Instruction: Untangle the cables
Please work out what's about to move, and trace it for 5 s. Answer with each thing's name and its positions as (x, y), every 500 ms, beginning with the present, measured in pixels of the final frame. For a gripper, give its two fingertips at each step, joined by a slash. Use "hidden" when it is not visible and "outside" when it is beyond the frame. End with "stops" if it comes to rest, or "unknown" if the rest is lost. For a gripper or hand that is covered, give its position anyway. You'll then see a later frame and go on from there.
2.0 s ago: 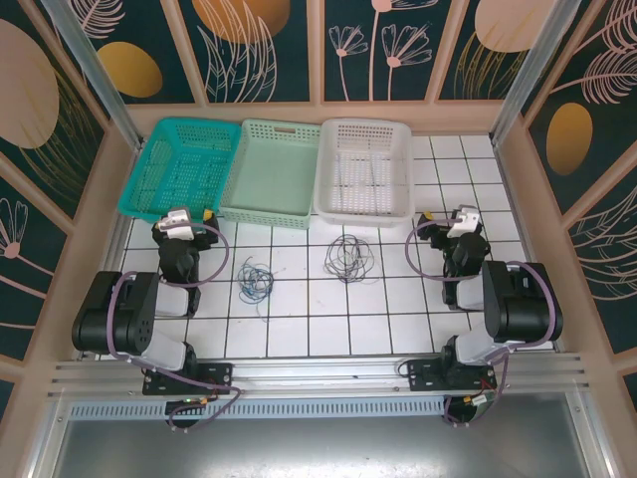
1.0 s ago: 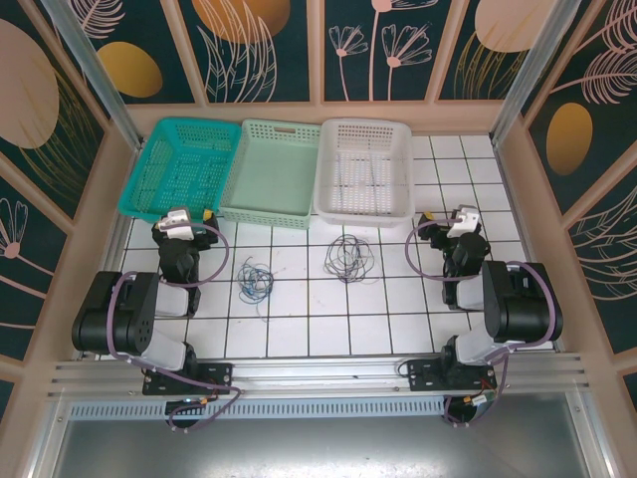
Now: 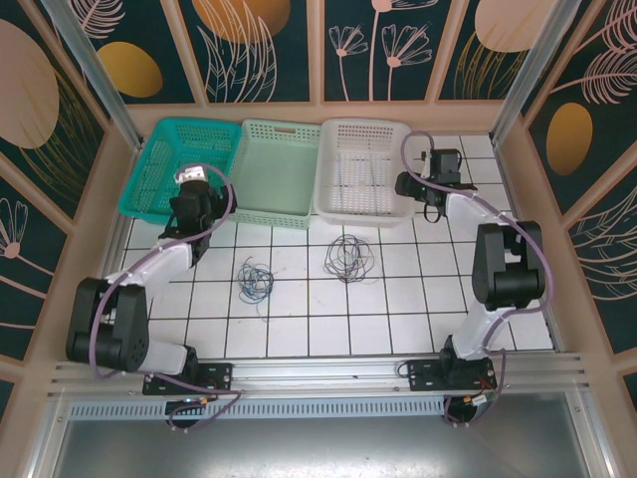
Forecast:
teal plastic basket: (182, 170) (182, 171) (187, 173) (197, 182) stops
light green plastic basket: (272, 173) (273, 173) (281, 171) (289, 169) stops
white plastic basket: (364, 172) (369, 173) (393, 177) stops
thin white cable: (353, 263) (353, 263) (353, 263) (353, 263) (353, 263) (353, 263) (354, 260) (354, 257) (342, 236) (339, 228) (338, 235)
thin dark blue cable: (348, 258) (348, 258) (348, 258) (348, 258) (348, 258) (348, 258) (348, 257) (347, 255) (339, 250) (335, 250) (335, 255)
thin black cable: (347, 259) (347, 259) (347, 259) (347, 259) (347, 259) (347, 259) (346, 258) (345, 256) (336, 253) (332, 254) (331, 259)
robot's left gripper: (188, 197)/(223, 189) (208, 195)/(231, 192) (225, 198)/(238, 196) (240, 203)/(257, 202) (230, 201)/(262, 199) (259, 208)/(291, 214) (267, 209)/(297, 217) (270, 211)/(300, 221) (291, 219)/(318, 236) (338, 235)/(355, 259) (346, 237)/(347, 237)
robot's right gripper: (402, 183)/(422, 187) (410, 192)/(419, 194) (436, 199)/(446, 201) (437, 184)/(461, 190) (388, 225)/(408, 226) (376, 256)/(394, 257) (374, 268)/(386, 269) (373, 260)/(374, 260) (354, 231)/(354, 231) (348, 220)/(349, 220) (353, 218)/(375, 214)

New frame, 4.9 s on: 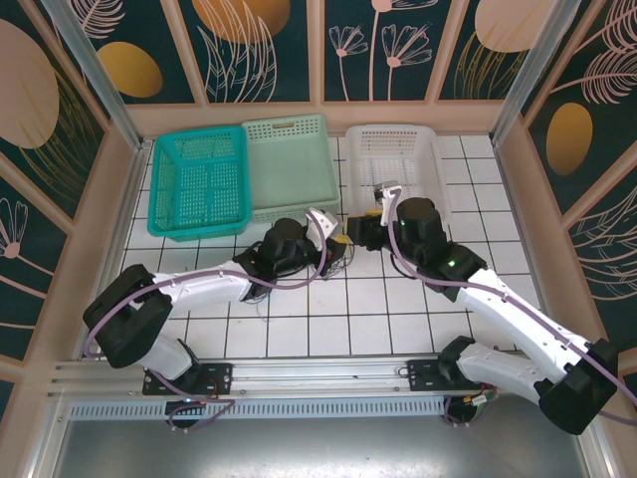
thin white cable: (338, 235) (335, 236) (335, 231) (335, 227) (327, 210) (306, 186) (261, 143) (288, 132) (272, 143) (267, 144) (279, 143)
thin dark blue cable: (335, 255) (333, 254) (333, 254) (335, 254) (339, 252) (344, 250) (349, 249) (350, 249) (350, 249) (348, 251) (346, 254)
thin black cable: (331, 259) (329, 259) (329, 259) (333, 260) (339, 262) (345, 261) (349, 261) (350, 261) (350, 261) (342, 258) (334, 256)
robot's left gripper: (348, 241)/(348, 241) (342, 219)/(343, 219) (349, 208)/(349, 208) (353, 204)/(354, 204) (336, 176)/(337, 176) (313, 142)/(314, 143) (270, 91)/(272, 92) (270, 50)/(271, 51) (283, 82)/(284, 82) (296, 116)/(297, 116) (288, 79)/(288, 79)
robot's right gripper: (349, 219)/(366, 215) (362, 251)/(385, 246) (332, 261)/(355, 254) (315, 248)/(339, 242) (321, 253)/(344, 250) (331, 261)/(355, 259) (335, 266)/(358, 265) (336, 266)/(359, 266) (336, 267)/(360, 267) (336, 261)/(360, 261) (339, 261)/(362, 260)

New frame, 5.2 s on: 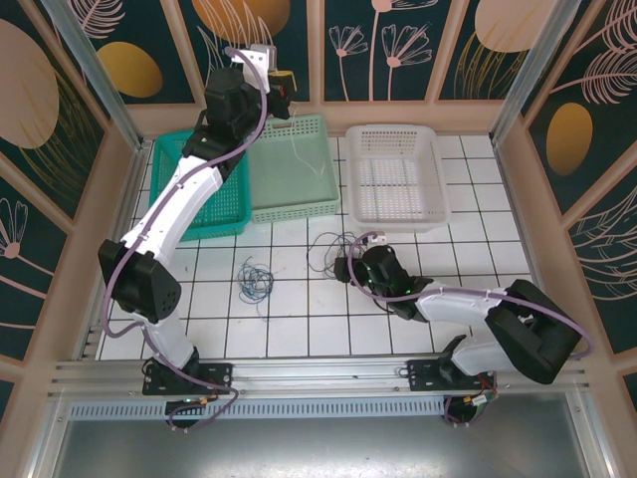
thin white cable: (301, 145) (303, 162) (305, 170) stops
robot's left gripper: (288, 75)/(289, 75) (301, 116)/(301, 116) (286, 139)/(308, 139) (277, 157)/(304, 159) (271, 194)/(297, 197) (268, 200)/(294, 203) (288, 207)/(311, 215) (317, 215)/(334, 228) (329, 221)/(340, 236) (337, 225)/(341, 231) (342, 225)/(343, 225)
robot's right gripper: (340, 260)/(364, 260) (356, 258)/(380, 260) (362, 260)/(385, 262) (357, 247)/(377, 248) (354, 246)/(369, 246) (357, 241)/(358, 241) (357, 227)/(358, 227) (351, 230)/(352, 230) (348, 236)/(349, 236) (349, 239)/(350, 239) (352, 239)/(356, 237)

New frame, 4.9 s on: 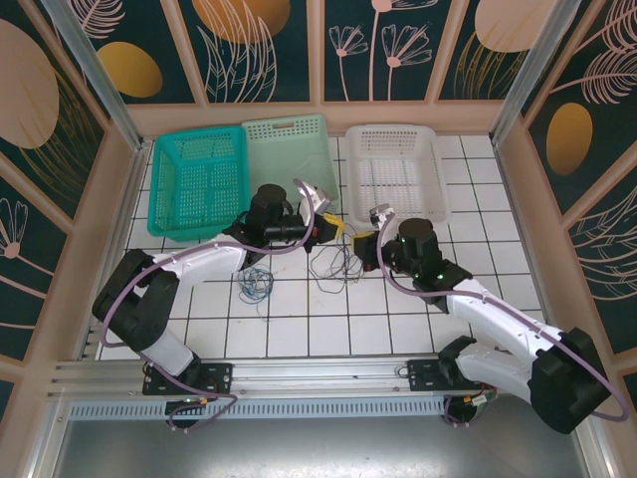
thin dark blue cable: (341, 249) (338, 242) (331, 229) (336, 221) (338, 216) (335, 205) (326, 194) (327, 197) (329, 206) (331, 210) (331, 212)
thin black cable: (332, 267) (332, 266) (322, 257) (329, 256) (330, 252) (331, 262) stops
robot's left gripper: (342, 225)/(343, 225) (336, 217)/(337, 217) (327, 201)/(328, 201) (330, 193)/(330, 194) (336, 189)/(336, 190) (330, 161)/(330, 161) (305, 143)/(305, 143) (305, 147)/(306, 148) (317, 173)/(318, 173) stops
robot's right gripper: (353, 238)/(353, 238) (349, 244)/(369, 236) (352, 254)/(374, 245) (335, 258)/(358, 248) (324, 245)/(341, 239) (334, 262)/(349, 258) (350, 268)/(361, 266) (352, 262)/(367, 259) (354, 246)/(378, 239) (348, 223)/(374, 214) (353, 237)/(370, 228)

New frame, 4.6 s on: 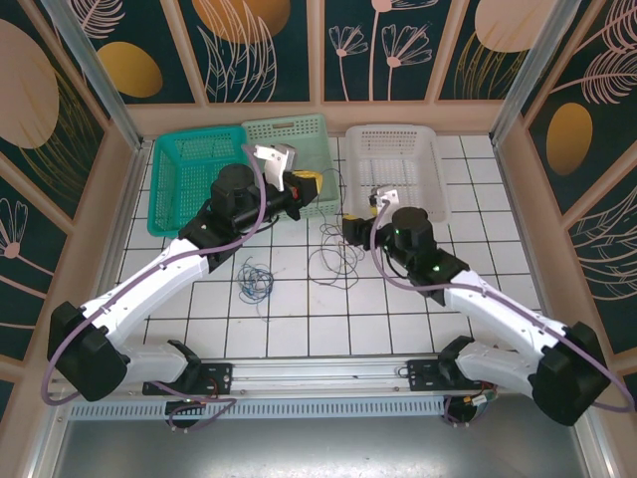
thin dark blue cable: (331, 211) (331, 212) (330, 212) (328, 213) (321, 202) (303, 188) (313, 193) (309, 194) (309, 191) (301, 179) (293, 166)
thin black cable: (333, 263) (333, 263) (333, 263) (333, 263) (333, 263) (332, 263) (332, 263) (331, 263) (330, 263) (333, 270) (335, 278)
robot's left gripper: (319, 177)/(320, 178) (317, 177)/(317, 178) (317, 181)/(318, 181) (319, 182)/(320, 182) (300, 166)/(301, 166) (292, 150)/(293, 151) (297, 155)/(298, 155) (291, 155)/(291, 155) (292, 153)/(293, 153) (288, 150)/(288, 151) (252, 122)/(253, 123)
robot's right gripper: (347, 217)/(370, 208) (352, 240)/(368, 230) (341, 246)/(355, 231) (339, 241)/(346, 234) (345, 240)/(345, 239) (344, 248)/(358, 234) (333, 240)/(353, 222) (325, 243)/(344, 226) (311, 249)/(332, 236) (312, 236)/(318, 233) (327, 253)/(328, 253)

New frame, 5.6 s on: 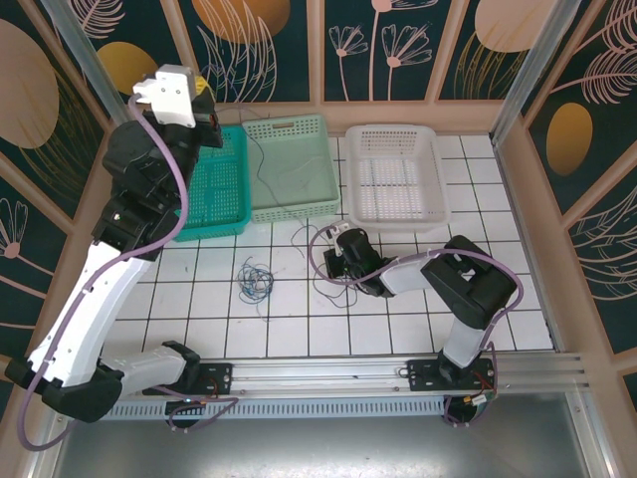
thin dark blue cable: (269, 174) (219, 90) (181, 80) (184, 110) (189, 159) (199, 182) (200, 197) (197, 202) stops
robot's left gripper: (199, 80)/(200, 81) (164, 48)/(165, 48) (133, 39)/(134, 39) (144, 69)/(145, 69) (171, 118)/(171, 118) (184, 157)/(184, 157) (173, 170)/(208, 161) (224, 186)/(256, 185) (300, 228)/(309, 234) (326, 252)/(338, 261) (323, 259)/(334, 268)
robot's right gripper: (328, 252)/(329, 252) (329, 254)/(329, 253) (329, 254)/(330, 254) (330, 255)/(330, 255) (329, 254)/(329, 254) (329, 254)/(329, 254) (327, 247)/(328, 247) (325, 244)/(326, 244) (324, 241)/(326, 240) (329, 242)/(331, 242) (332, 236)/(334, 235)

